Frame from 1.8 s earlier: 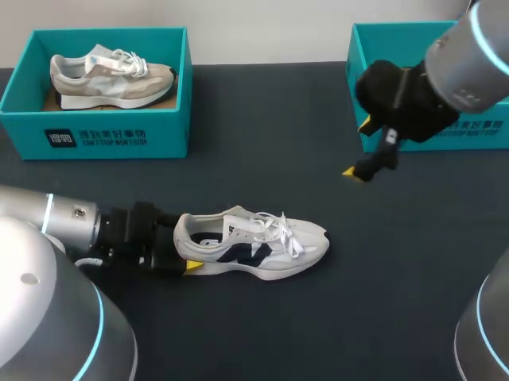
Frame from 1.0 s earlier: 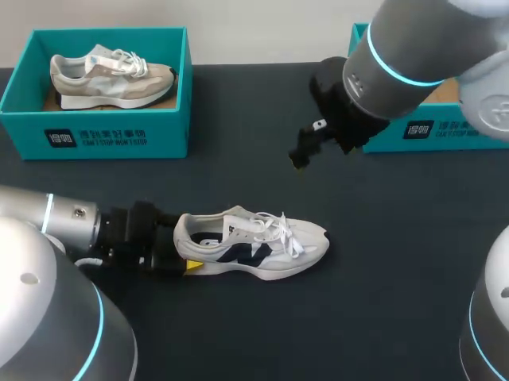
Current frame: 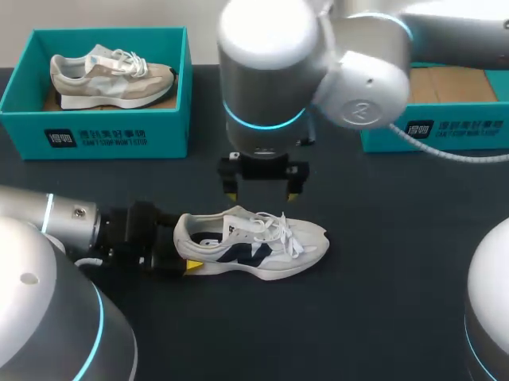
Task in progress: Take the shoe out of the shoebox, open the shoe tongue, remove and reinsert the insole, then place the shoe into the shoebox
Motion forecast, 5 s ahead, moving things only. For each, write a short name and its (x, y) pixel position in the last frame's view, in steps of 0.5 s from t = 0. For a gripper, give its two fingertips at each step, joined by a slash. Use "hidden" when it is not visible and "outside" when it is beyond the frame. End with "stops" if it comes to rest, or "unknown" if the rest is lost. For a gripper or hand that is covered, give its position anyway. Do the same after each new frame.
robot's right gripper: (239, 198)/(286, 198) (217, 217)/(263, 215) (207, 228)/(252, 223) (214, 229)/(258, 222) (222, 235)/(263, 225) (223, 243)/(262, 231) (236, 244)/(273, 228) (246, 236)/(282, 219) (264, 226)/(273, 222) (263, 230)/(275, 226) (252, 236)/(269, 231)

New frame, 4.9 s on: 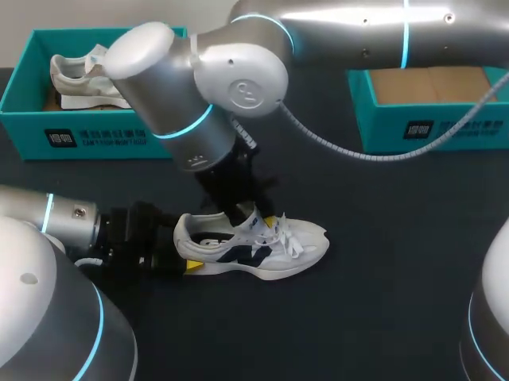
robot's right gripper: (253, 234)/(269, 230) (259, 236)/(262, 235) (273, 221)/(274, 220) (294, 219)/(295, 219) (299, 228)/(313, 225) (293, 232)/(333, 223) (278, 207)/(321, 196) (219, 208)/(258, 180) (209, 216)/(239, 179) (215, 223)/(220, 205) (219, 218)/(219, 218)

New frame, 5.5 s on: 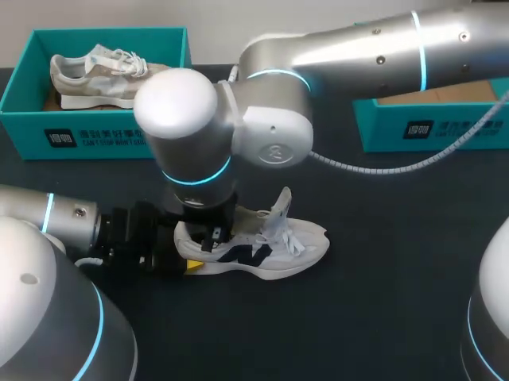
black insole: (247, 244) (247, 244) (247, 244) (247, 244) (245, 240) (242, 234) (239, 228) (228, 225) stops
robot's right gripper: (226, 242)/(226, 242) (233, 238)/(233, 238) (232, 246)/(234, 234) (231, 251)/(231, 249) (239, 243)/(240, 243) (243, 226)/(243, 226) (223, 211)/(223, 211) (207, 211)/(207, 210) (202, 221)/(209, 196) (207, 220)/(214, 195) (208, 221)/(211, 205)

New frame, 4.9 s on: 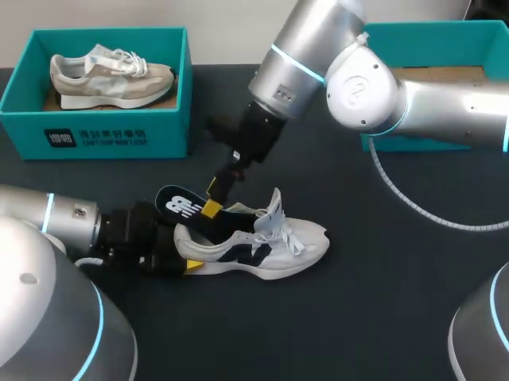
black insole: (227, 225) (227, 225) (227, 225) (223, 222) (198, 190) (182, 166) (186, 152) (209, 137) (234, 140) (247, 143) (264, 131)
robot's right gripper: (207, 219)/(211, 201) (203, 225)/(204, 214) (196, 227)/(196, 221) (190, 222)/(189, 221) (166, 177)/(166, 177) (154, 150)/(154, 149) (159, 131)/(159, 131) (179, 108)/(180, 108) (208, 109)/(209, 109) (222, 119)/(222, 119) (236, 94)/(237, 94)

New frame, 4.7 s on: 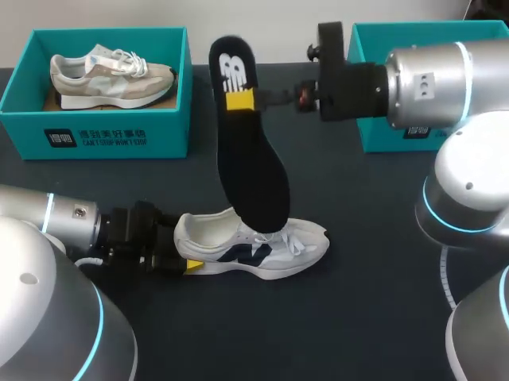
black insole: (250, 140) (274, 124) (294, 135) (301, 151) (299, 160) stops
robot's left gripper: (201, 236)/(202, 267) (201, 236)/(202, 267) (201, 236)/(202, 267) (201, 236)/(202, 267) (201, 236)/(202, 267) (194, 233)/(195, 268) (183, 229)/(182, 264) (180, 225)/(178, 260) (178, 225)/(171, 259) (183, 229)/(176, 263) (185, 221)/(180, 257)
robot's right gripper: (226, 108)/(227, 108) (246, 85)/(246, 86) (267, 90)/(267, 90) (277, 105)/(277, 105) (275, 115)/(275, 115) stops

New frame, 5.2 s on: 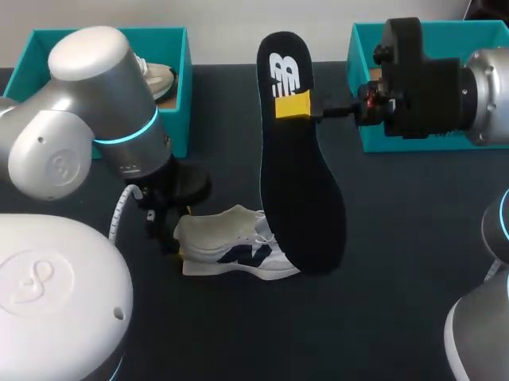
white sneaker with black logo: (251, 244) (251, 244) (251, 244) (251, 244) (251, 244) (245, 241) (234, 226) (228, 219) (236, 226) (242, 235) (242, 241)
robot's left gripper: (184, 221)/(179, 257) (191, 210)/(190, 246) (214, 188)/(215, 223) (239, 207)/(240, 229) (244, 221)/(244, 233) (241, 232)/(240, 233) (233, 212)/(232, 213) (230, 209)/(228, 209) (245, 216)/(243, 216) (252, 242)/(250, 242) (254, 238)/(252, 238)

